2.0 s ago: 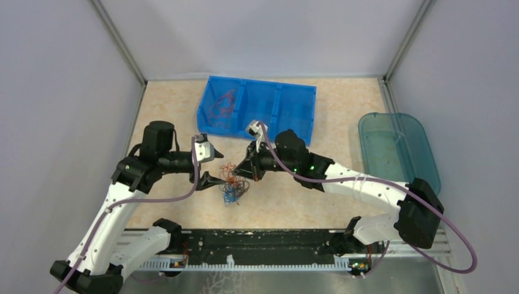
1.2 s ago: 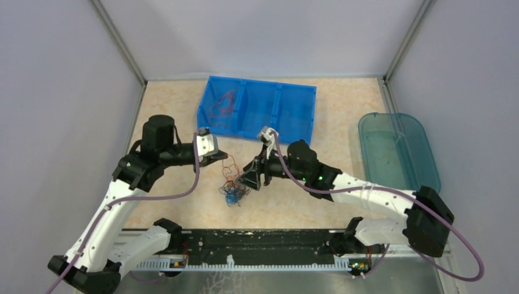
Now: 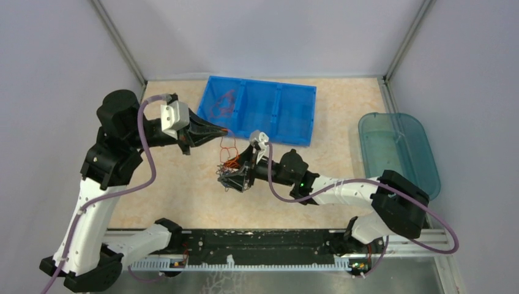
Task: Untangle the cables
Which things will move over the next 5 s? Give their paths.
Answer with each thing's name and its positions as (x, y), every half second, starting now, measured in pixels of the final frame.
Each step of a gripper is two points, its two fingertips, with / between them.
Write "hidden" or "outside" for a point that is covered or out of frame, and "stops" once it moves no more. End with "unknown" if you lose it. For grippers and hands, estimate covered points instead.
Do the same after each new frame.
red cable: (230, 156) (234, 154) (233, 148) (232, 148) (232, 148) (236, 149) (239, 149) (238, 147) (234, 148) (226, 142) (215, 128)
blue cable: (230, 178) (239, 184) (240, 184) (240, 187) (241, 190) (245, 185) (248, 187) (245, 179) (240, 184) (234, 191) (229, 194)
blue cable: (230, 179) (239, 185) (240, 186) (240, 189) (241, 192) (245, 187) (247, 188) (246, 180) (240, 186) (235, 193) (230, 196)
black cable tangle: (231, 176) (241, 183) (241, 184) (243, 186) (244, 189) (249, 182) (250, 179) (245, 170) (239, 174) (233, 183) (224, 194)
robot's left gripper: (228, 132)/(228, 132) (223, 115)/(223, 115) (218, 104)/(218, 104) (223, 119)/(223, 119) (226, 120)/(226, 120) (227, 118)/(227, 118) (225, 118)/(225, 118) (223, 118)/(223, 118) (225, 119)/(225, 119) (222, 106)/(222, 106) (201, 77)/(201, 77)
robot's right gripper: (218, 178)/(223, 164) (230, 189)/(236, 179) (233, 192)/(242, 180) (235, 176)/(245, 156) (225, 162)/(235, 144) (238, 151)/(252, 137) (243, 150)/(257, 137) (242, 140)/(255, 131) (231, 137)/(245, 128) (225, 149)/(238, 142) (234, 164)/(246, 157)

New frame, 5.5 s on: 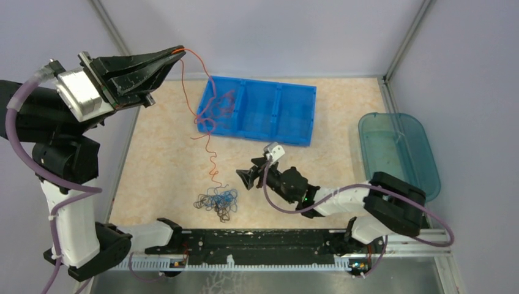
red cable: (204, 112) (210, 102) (203, 88) (186, 66) (147, 33) (206, 77) (221, 93) (224, 93) (220, 100) (221, 102) (220, 105)
blue cable: (222, 197) (222, 197) (222, 198) (228, 192) stops
black cable tangle: (215, 205) (215, 205) (215, 205) (222, 201) (226, 200) stops
robot's left gripper: (183, 47)/(183, 47) (194, 42)/(194, 42) (177, 15)/(177, 15) outside outside (194, 17)/(194, 17) (216, 37)/(216, 37) (215, 37)/(215, 37) (208, 41)/(208, 41) (208, 43)/(208, 43) (215, 69)/(215, 69)
robot's right gripper: (237, 169)/(251, 159) (210, 171)/(219, 152) (215, 180)/(224, 170) (233, 183)/(240, 177) (246, 184)/(246, 184) (244, 166)/(255, 159) (258, 162)/(274, 156) (267, 159)/(286, 153) (269, 158)/(288, 152) stops

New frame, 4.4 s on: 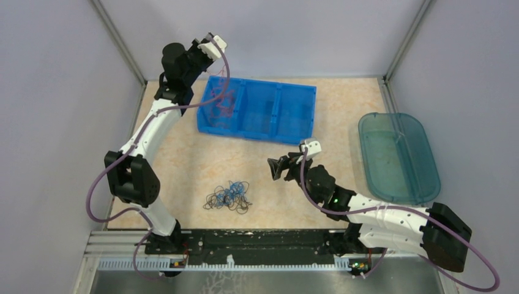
blue cable: (232, 192) (232, 192) (232, 192) (232, 192) (232, 192) (232, 192) (232, 192) (232, 192) (232, 192) (236, 175) (239, 175)
blue cable: (229, 196) (229, 196) (229, 196) (229, 196) (229, 196) (229, 196) (229, 196) (229, 196) (229, 196) (235, 177) (239, 177)
black cable tangle: (227, 199) (227, 199) (227, 199) (227, 199) (227, 199) (227, 199) (227, 199) (227, 199) (227, 199) (229, 179) (233, 177)
robot's left gripper: (208, 43)/(208, 43) (214, 69)/(214, 69) (212, 69)/(224, 82) (208, 96)/(220, 118) (212, 162)/(215, 179) (221, 179)/(221, 191) (220, 182)/(220, 189) (219, 186)/(219, 189) (220, 187)/(220, 187) (228, 165)/(228, 165) (235, 162)/(235, 162)
robot's right gripper: (269, 158)/(289, 152) (268, 155)/(288, 149) (269, 155)/(289, 150) (247, 172)/(262, 161) (239, 187)/(248, 178) (250, 176)/(260, 169) (255, 173)/(265, 167) (257, 171)/(266, 165) (258, 170)/(267, 164) (257, 170)/(271, 161) (240, 165)/(251, 148)

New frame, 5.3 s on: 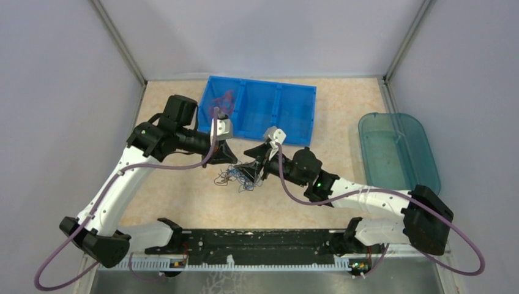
blue cable: (242, 175) (240, 174) (248, 166) (257, 152) (255, 127) (256, 116) (257, 121) stops
blue cable: (242, 179) (238, 179) (241, 197) (241, 198) (241, 199) (241, 199) (241, 199) (241, 199) (241, 199) (242, 187) (242, 175)
black cable tangle: (236, 177) (232, 178) (242, 195) (244, 196) (244, 195) (244, 195) (244, 195) (244, 195) (244, 196) (246, 184) (249, 174)
robot's left gripper: (238, 162)/(238, 162) (241, 159)/(241, 159) (244, 135)/(244, 135) (242, 119)/(242, 119) (252, 95)/(252, 95) (257, 87)/(257, 87) (249, 77)/(262, 96) (234, 105)/(243, 128) (215, 126)/(224, 148) (211, 131)/(220, 153) (228, 164)/(232, 183)
robot's right gripper: (234, 165)/(243, 152) (230, 159)/(240, 148) (245, 173)/(255, 164) (253, 168)/(266, 160) (274, 159)/(291, 154) (285, 153)/(303, 150) (285, 154)/(303, 150) (256, 175)/(270, 161) (240, 198)/(242, 179) (247, 178)/(248, 177) (246, 174)/(248, 173)

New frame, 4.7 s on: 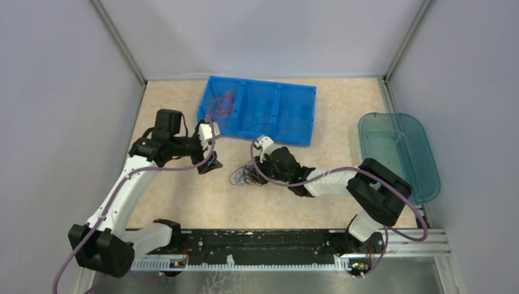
blue cable: (242, 176) (242, 175) (244, 176) (246, 176) (247, 178) (246, 180) (245, 182) (239, 180) (238, 180) (235, 171) (235, 165)
robot's left gripper: (216, 144)/(223, 165) (229, 170)/(233, 184) (228, 168)/(232, 181) (214, 156)/(220, 167) (205, 154)/(212, 164) (206, 156)/(213, 166) (212, 165)/(217, 175) (231, 169)/(233, 176) (235, 169)/(237, 172) (233, 159)/(233, 159) (228, 146)/(228, 146)
robot's right gripper: (247, 174)/(249, 173) (248, 174)/(250, 173) (247, 174)/(259, 168) (235, 176)/(241, 163) (242, 187)/(241, 175) (237, 179)/(237, 177) (240, 182)/(240, 182) (239, 179)/(240, 179) (237, 177)/(237, 177) (239, 178)/(239, 178) (247, 177)/(256, 161)

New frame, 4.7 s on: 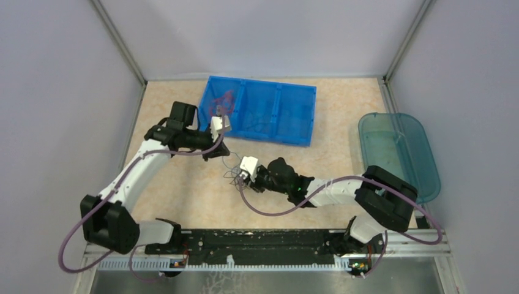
blue cable: (234, 167) (236, 161) (238, 152) (237, 142) (239, 131) (245, 122) (256, 119) stops
robot's left gripper: (230, 154)/(230, 154) (229, 144)/(229, 144) (229, 130)/(229, 130) (224, 117)/(224, 117) (225, 109)/(225, 109) (246, 91)/(246, 91) (246, 78)/(259, 93) (230, 95)/(242, 116) (220, 108)/(233, 127) (218, 111)/(231, 130) (218, 117)/(230, 137)
robot's right gripper: (241, 180)/(244, 174) (239, 162)/(251, 143) (221, 163)/(231, 144) (223, 160)/(235, 142) (244, 169)/(257, 155) (267, 145)/(289, 137) (274, 147)/(297, 140) (259, 159)/(277, 150) (243, 176)/(256, 165) (243, 180)/(250, 173) (243, 181)/(248, 176)

